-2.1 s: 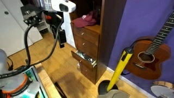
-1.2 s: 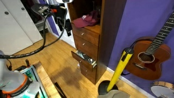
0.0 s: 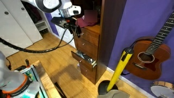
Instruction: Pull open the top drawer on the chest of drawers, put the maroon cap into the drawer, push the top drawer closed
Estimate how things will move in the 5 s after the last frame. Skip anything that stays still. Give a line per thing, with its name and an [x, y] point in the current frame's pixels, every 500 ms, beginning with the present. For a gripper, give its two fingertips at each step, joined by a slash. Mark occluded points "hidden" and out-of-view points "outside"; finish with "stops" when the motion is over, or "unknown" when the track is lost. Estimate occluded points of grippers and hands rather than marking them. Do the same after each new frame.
wooden drawer with silver knob: [85, 34] [85, 34] [85, 34] [85, 34] [85, 34] [85, 34] [85, 34] [84, 35] [82, 38] [80, 38] [79, 39]
gripper: [79, 37]/[73, 34] [82, 38]/[76, 35] [85, 38]/[78, 35] [86, 38]/[80, 34] [86, 36]/[81, 33] [84, 36]/[82, 34] [83, 35]/[82, 35] [81, 37]/[79, 36] [76, 40]/[75, 40] [73, 42]/[72, 41] [70, 45]/[68, 44]

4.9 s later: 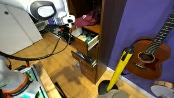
maroon cap: [87, 20] [87, 20] [87, 20] [87, 20] [87, 20] [87, 20] [87, 20] [87, 21] [86, 23] [83, 30] [80, 33]
gripper: [71, 44]/[69, 43] [70, 46]/[64, 43] [72, 33]/[65, 32] [81, 21]/[74, 20] [87, 19]/[82, 17] [89, 18]/[84, 14] [90, 20]/[85, 16] [89, 20]/[88, 19] [86, 23]/[86, 23] [82, 31]/[82, 31] [79, 36]/[79, 36]

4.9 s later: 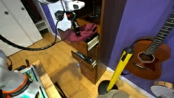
maroon cap: [80, 33] [80, 34] [78, 36] [76, 38] [75, 38] [78, 36] [78, 36] [76, 37] [73, 38] [73, 37] [77, 34]
wooden drawer with silver knob: [79, 39] [79, 40] [78, 40] [76, 41] [76, 42] [78, 40] [78, 40] [78, 40] [76, 41] stops
gripper: [79, 36]/[79, 35] [77, 38]/[77, 38] [75, 39]/[75, 39] [72, 41]/[72, 41] [73, 41]/[73, 41] [76, 38]/[76, 38] [76, 39]/[76, 38] [73, 39]/[73, 38] [71, 39]/[71, 39] [72, 35]/[72, 35] [77, 31]/[77, 31]

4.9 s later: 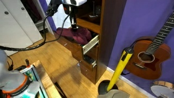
maroon cap: [76, 35] [80, 33] [79, 35] [80, 35] [81, 36] [81, 36] [82, 37] stops
gripper: [76, 31]/[76, 31] [80, 32]/[80, 32] [80, 37]/[80, 37] [83, 35]/[83, 35] [83, 36]/[83, 36] [85, 37]/[84, 37] [87, 39]/[86, 38] [87, 37]/[85, 37] [90, 31]/[85, 30] [89, 32]/[83, 29] [82, 37]/[77, 32]

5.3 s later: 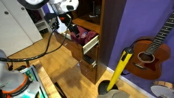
maroon cap: [83, 36] [83, 36] [83, 36] [83, 35] [84, 35] [84, 35] [84, 35] [84, 35] [84, 34] [85, 33] [85, 33]
wooden drawer with silver knob: [76, 41] [76, 41] [77, 41] [78, 40] [78, 40] [78, 40] [78, 40] [79, 40] [79, 39] [80, 39] [81, 38]
gripper: [78, 37]/[72, 32] [73, 40]/[66, 36] [72, 42]/[65, 38] [74, 41]/[67, 37] [79, 40]/[72, 36] [80, 40]/[73, 35] [78, 37]/[72, 32] [73, 42]/[66, 38] [75, 42]/[68, 38] [79, 42]/[72, 39] [81, 42]/[75, 38]

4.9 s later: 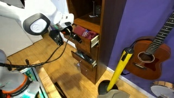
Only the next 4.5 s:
wooden drawer with silver knob: [81, 38] [82, 38] [83, 37] [84, 35] [85, 35] stops
gripper: [81, 42]/[75, 38] [83, 42]/[77, 38] [84, 41]/[79, 36] [86, 38]/[81, 33] [88, 36]/[83, 31] [88, 33]/[83, 27] [81, 26]/[75, 22] [70, 21]/[65, 17] [63, 19]/[58, 15] [61, 19]/[57, 15]

